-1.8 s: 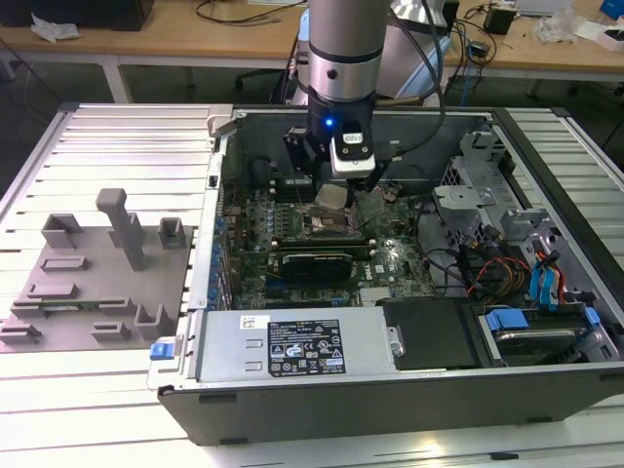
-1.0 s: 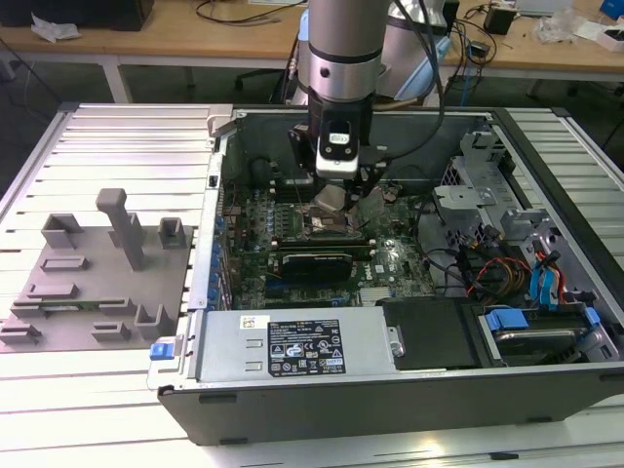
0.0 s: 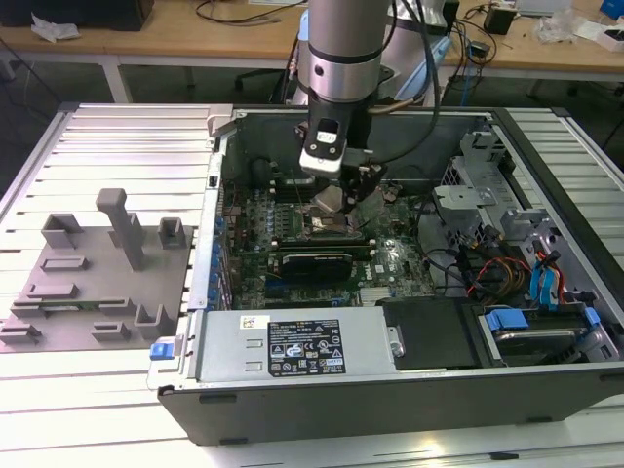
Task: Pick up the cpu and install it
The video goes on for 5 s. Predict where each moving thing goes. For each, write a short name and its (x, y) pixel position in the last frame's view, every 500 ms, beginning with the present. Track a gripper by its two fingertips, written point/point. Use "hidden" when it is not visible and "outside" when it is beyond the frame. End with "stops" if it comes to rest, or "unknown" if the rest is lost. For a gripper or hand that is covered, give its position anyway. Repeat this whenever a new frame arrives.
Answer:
gripper: (345, 211)/(323, 195) (344, 213)/(324, 195) (343, 214)/(326, 195) (341, 216)/(327, 196) (339, 217)/(329, 196) (338, 218)/(330, 196) (335, 219)/(331, 197) (334, 219)/(332, 198) stops

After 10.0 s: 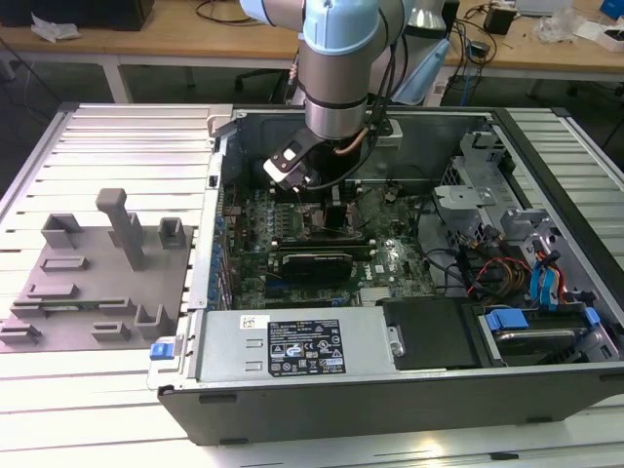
gripper: (330, 235)/(327, 212) (330, 234)/(327, 211) (330, 233)/(327, 210) (330, 231)/(327, 208) (330, 231)/(327, 208) (330, 229)/(328, 210) (330, 228)/(328, 212) (330, 228)/(328, 212) (330, 226)/(328, 214) (329, 220)/(329, 220) (329, 221)/(329, 221)

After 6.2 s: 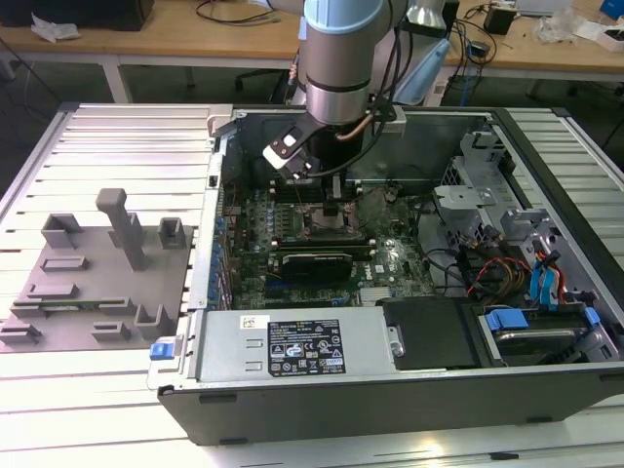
gripper: (330, 213)/(330, 212) (332, 201)/(332, 200) (332, 199)/(332, 199) (332, 198)/(332, 198) (332, 198)/(332, 198) (332, 197)/(332, 197) (332, 194)/(332, 194) (333, 193)/(332, 193) (333, 191)/(333, 191) (338, 191)/(338, 190) (347, 191)/(347, 190)

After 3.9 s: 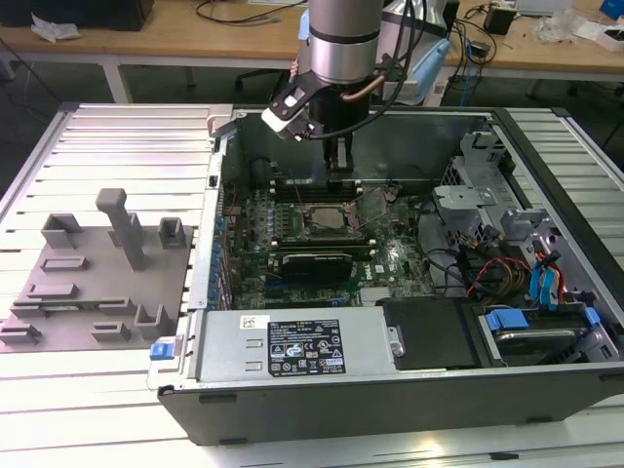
gripper: (333, 191)/(333, 191) (337, 191)/(337, 190) (346, 191)/(346, 190) (355, 191)/(355, 190) (369, 190)/(369, 190) (382, 190)/(382, 190) (392, 190)/(392, 190) (401, 195)/(400, 194) (400, 200)/(400, 200) (397, 204)/(397, 204) (397, 205)/(396, 205)

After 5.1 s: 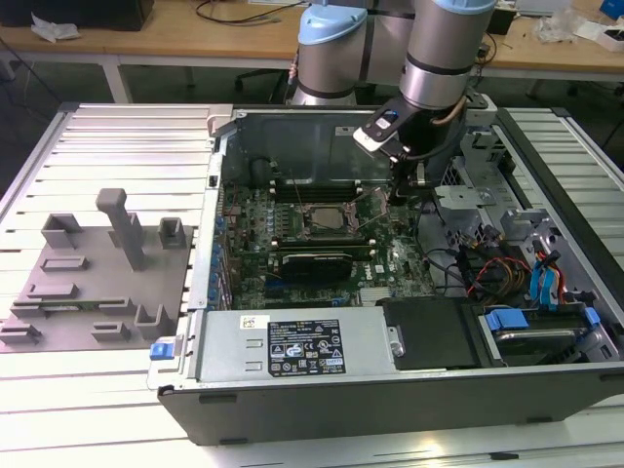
metal CPU socket retention plate: (369, 207) (369, 207) (368, 206) (368, 206) (366, 205) (361, 203) (353, 202) (340, 210) (329, 218) stops
gripper: (396, 205)/(396, 205) (392, 205)/(392, 204) (390, 205)/(390, 204) (389, 203)/(389, 203) (388, 200)/(388, 200) (383, 200)/(383, 199) (374, 199)/(374, 199) (363, 199)/(363, 199) (361, 199)/(361, 199) (360, 199)/(360, 199) (346, 202)/(346, 201)

